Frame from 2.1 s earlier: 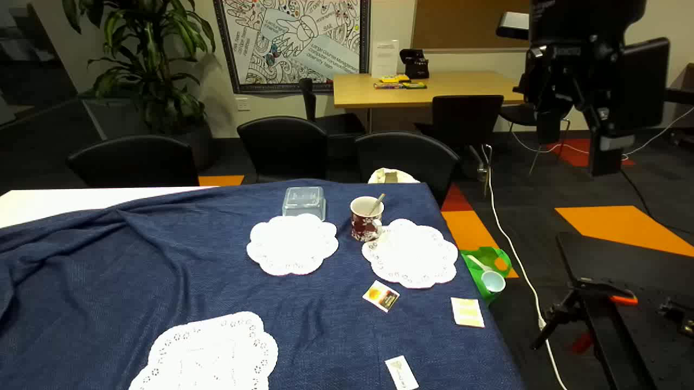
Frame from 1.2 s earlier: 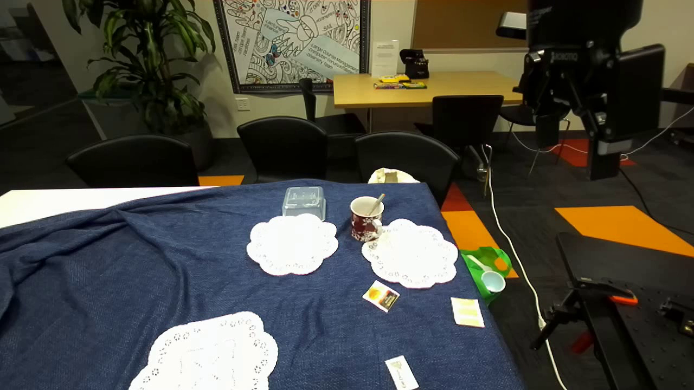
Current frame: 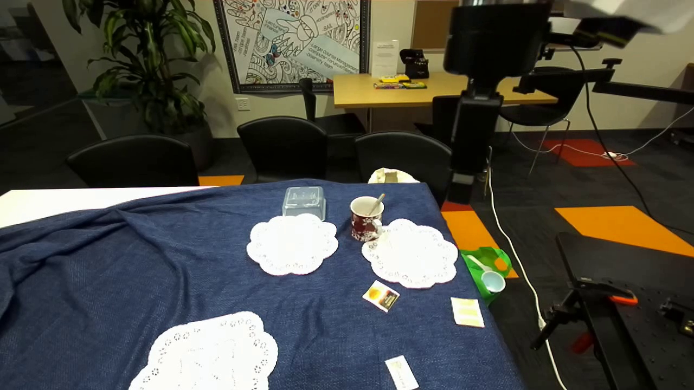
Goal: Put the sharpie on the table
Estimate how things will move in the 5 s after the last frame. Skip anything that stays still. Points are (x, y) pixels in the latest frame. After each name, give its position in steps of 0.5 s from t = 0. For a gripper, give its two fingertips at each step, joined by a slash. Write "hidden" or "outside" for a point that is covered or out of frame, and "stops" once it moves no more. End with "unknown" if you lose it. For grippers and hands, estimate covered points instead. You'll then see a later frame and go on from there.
gripper: (461, 164)/(456, 199) (419, 170)/(380, 196) (397, 180)/(346, 191) (380, 182)/(331, 182) (378, 180)/(330, 177) (372, 176)/(332, 159) (366, 189)/(337, 165) (387, 194)/(361, 172) (403, 191)/(379, 171) (401, 192)/(380, 173) (399, 195)/(380, 178)

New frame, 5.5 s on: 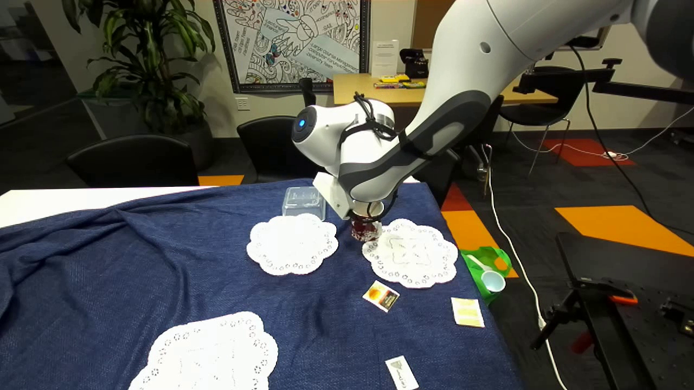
orange and grey sharpie: (370, 213) hidden hidden hidden (360, 190) (342, 171) (314, 176) (300, 196) (302, 226) (313, 270) (324, 313)
gripper: (392, 197)/(376, 183) (392, 203)/(377, 189) (387, 201)/(380, 194) (383, 196)/(381, 194) (376, 175)/(374, 172) (366, 142)/(363, 139) (331, 151)/(327, 148) (309, 167)/(303, 166) (299, 199)/(292, 199) (320, 246)/(314, 248) (316, 286)/(311, 288)

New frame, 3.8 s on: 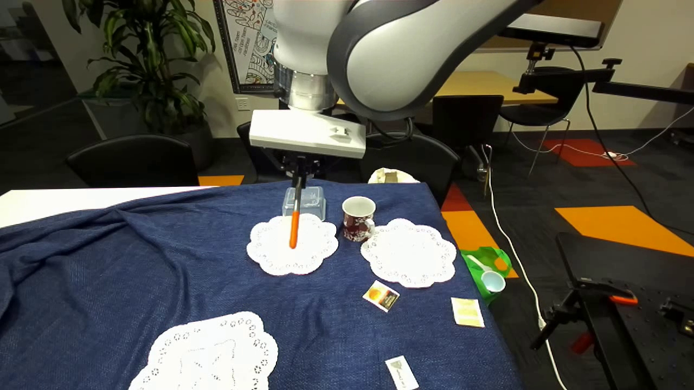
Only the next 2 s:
orange and grey sharpie: (297, 208) (309, 252) (320, 297) (326, 330) (312, 348)
gripper: (301, 182)/(295, 182) (312, 232)/(306, 233) (316, 269)/(310, 270) (323, 299)/(317, 301) (332, 293)/(303, 299)

